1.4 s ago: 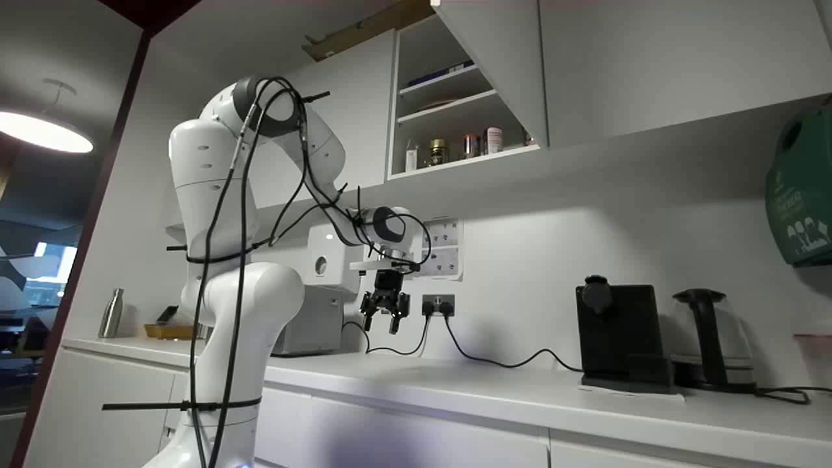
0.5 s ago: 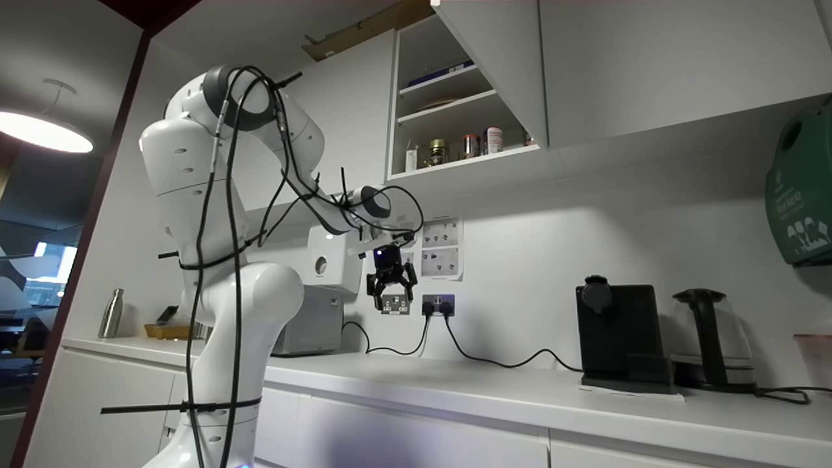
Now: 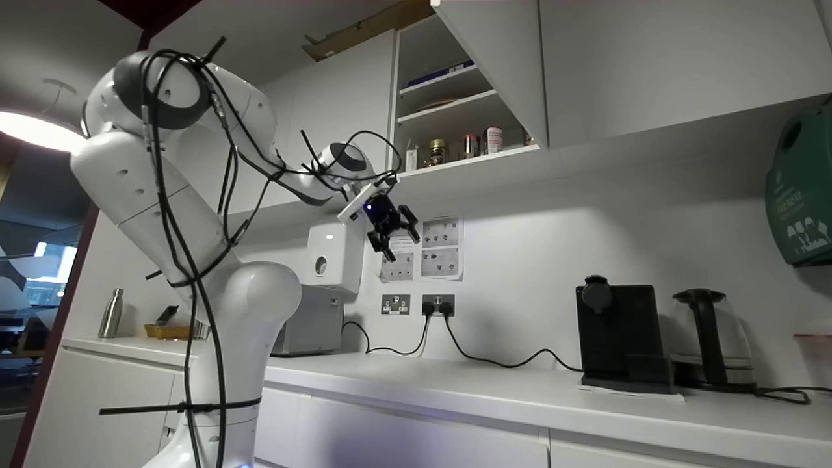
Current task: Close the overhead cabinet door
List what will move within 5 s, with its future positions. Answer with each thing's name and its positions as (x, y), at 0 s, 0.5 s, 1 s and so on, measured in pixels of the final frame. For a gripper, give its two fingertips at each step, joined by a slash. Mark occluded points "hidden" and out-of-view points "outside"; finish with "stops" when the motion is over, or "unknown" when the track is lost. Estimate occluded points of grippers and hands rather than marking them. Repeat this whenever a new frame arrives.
gripper: (418, 245)/(396, 262) (415, 189)/(400, 213) (405, 142)/(400, 169) (403, 114)/(402, 138) (390, 96)/(390, 120) (393, 73)/(399, 99) (382, 33)/(393, 62) outside/(401, 32) outside/(408, 19) outside/(428, 13) (439, 4)/(424, 35)

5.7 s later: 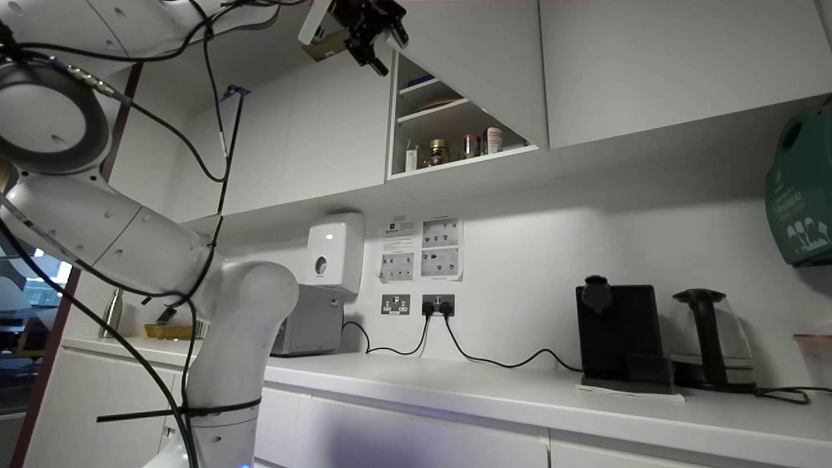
white cabinet door: (478, 36) (462, 44) (452, 54) (451, 60) (451, 60) (451, 60) (451, 60) (455, 67) (460, 73) stops
gripper: (412, 50)/(389, 74) (379, 84)/(356, 106) (375, 134)/(351, 151) (391, 161)/(367, 176) (387, 142)/(364, 158) (372, 102)/(350, 122) (386, 112)/(363, 129) (405, 147)/(383, 161) (399, 163)/(378, 175) (403, 165)/(383, 178) (411, 169)/(391, 182)

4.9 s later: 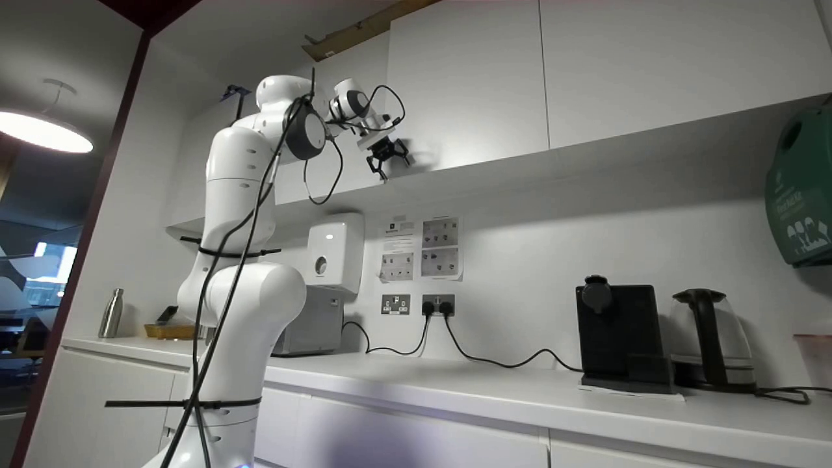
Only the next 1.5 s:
gripper: (409, 168)/(389, 180) (414, 174)/(394, 186) (412, 175)/(390, 186) (410, 192)/(387, 202)

